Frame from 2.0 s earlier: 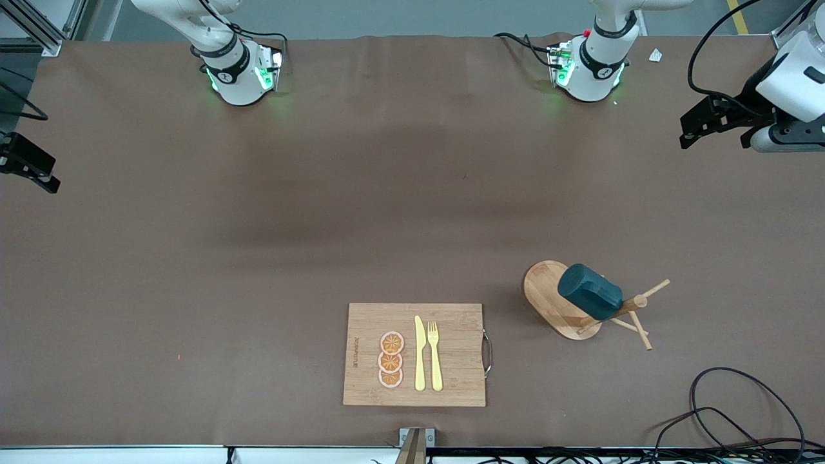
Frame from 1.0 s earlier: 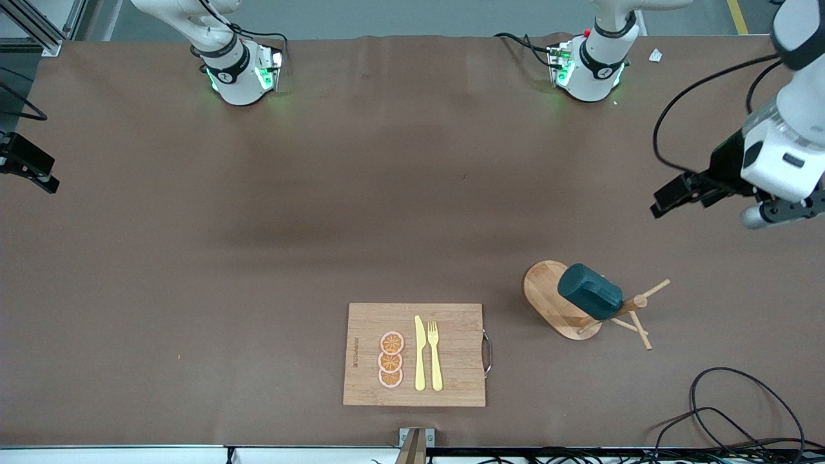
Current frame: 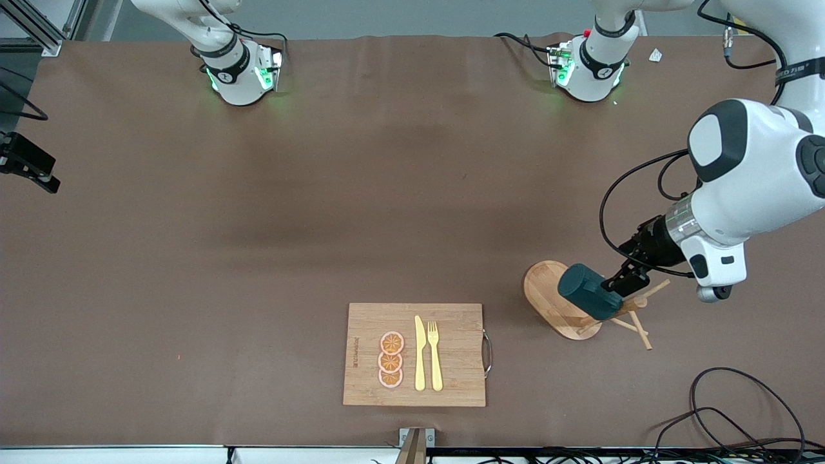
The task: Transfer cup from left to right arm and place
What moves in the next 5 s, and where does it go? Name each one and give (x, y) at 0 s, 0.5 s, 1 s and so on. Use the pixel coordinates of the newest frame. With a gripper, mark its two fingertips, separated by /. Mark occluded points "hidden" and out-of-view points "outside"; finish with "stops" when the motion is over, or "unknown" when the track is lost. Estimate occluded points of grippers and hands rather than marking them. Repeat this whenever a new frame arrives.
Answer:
dark teal cup: (590, 291) (590, 291) (590, 291) (590, 291) (589, 292) (588, 293) (573, 285) (513, 258) (465, 246) (418, 234) (396, 227)
robot's left gripper: (606, 287)/(621, 253) (601, 292)/(615, 257) (592, 307)/(603, 270) (586, 312)/(598, 276) (584, 313)/(595, 277) (584, 311)/(594, 280) (580, 306)/(591, 275) (490, 264)/(511, 237) (440, 245)/(469, 227) (401, 238)/(430, 225) (382, 232)/(411, 222)

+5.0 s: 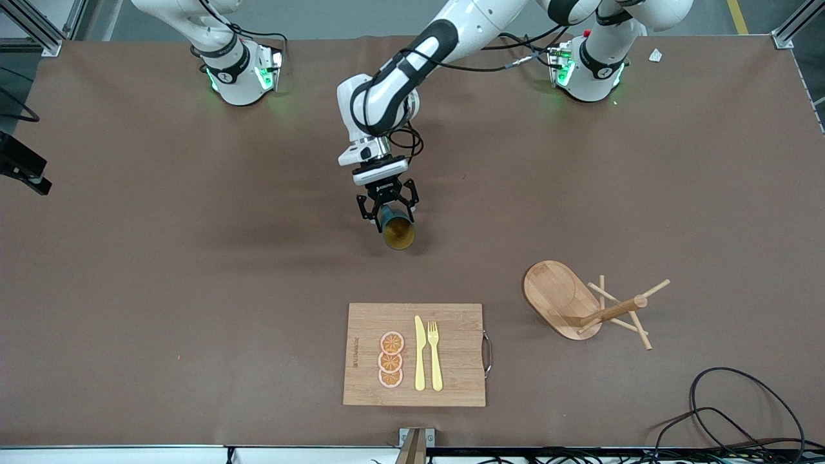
robot's left gripper: (382, 232)/(411, 222) (383, 232)/(411, 225) (378, 220)/(410, 215) (365, 189)/(396, 183) (362, 151)/(394, 140) (385, 155)/(417, 136) (446, 206)/(475, 178) (484, 242)/(514, 213) (519, 261)/(555, 234) (572, 259)/(614, 236) (644, 232)/(696, 220)
robot's right gripper: outside/(45, 190) outside/(45, 190) (4, 204)/(66, 204) (75, 234)/(129, 229) (111, 234)/(162, 227) (128, 230)/(176, 223) (167, 221)/(212, 216) (244, 208)/(287, 210) (277, 199)/(318, 208) (337, 191)/(373, 206) (376, 198)/(408, 214)

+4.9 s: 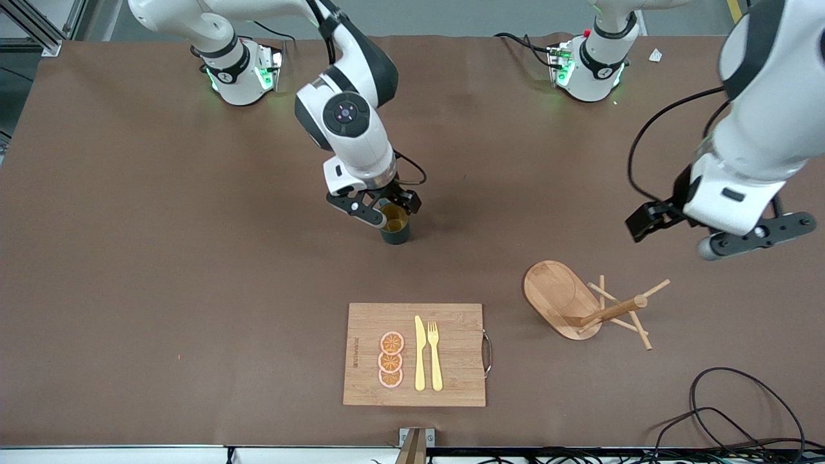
dark teal cup: (393, 223) (393, 223) (393, 223) (393, 223) (392, 224) (385, 233) (338, 252) (246, 277) (187, 289) (184, 288) (190, 283)
robot's left gripper: (636, 237)/(687, 223) (690, 191)/(749, 187) (733, 173)/(794, 174) (731, 163)/(794, 166) (734, 153)/(796, 155) (741, 151)/(802, 152) (742, 150)/(804, 153) (739, 150)/(800, 153) (738, 150)/(799, 153) (725, 151)/(785, 155) (701, 152)/(760, 156)
robot's right gripper: (375, 196)/(408, 211) (373, 207)/(404, 223) (384, 218)/(413, 235) (393, 218)/(420, 234) (404, 227)/(410, 230) (401, 231)/(402, 232) (356, 250)/(357, 251) (256, 276)/(258, 277) (174, 292)/(176, 292) (194, 285)/(195, 285) (191, 284)/(206, 287)

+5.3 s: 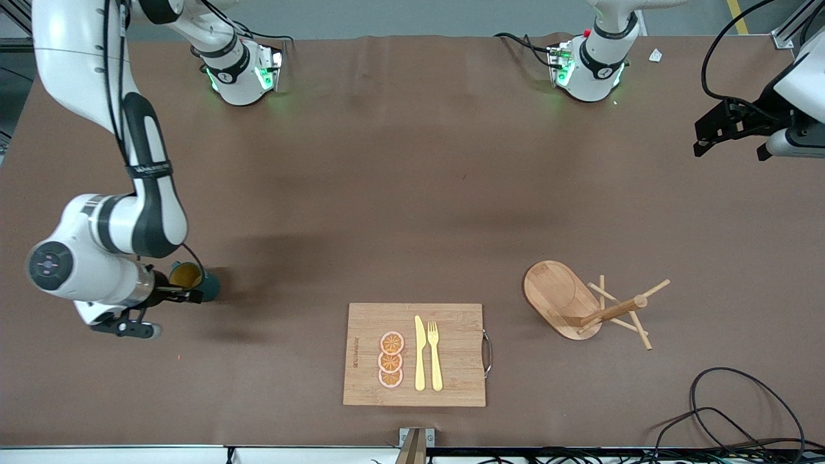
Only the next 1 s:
robot's right gripper: (165, 295)/(195, 299) (89, 296)/(132, 298) (46, 244)/(94, 245)

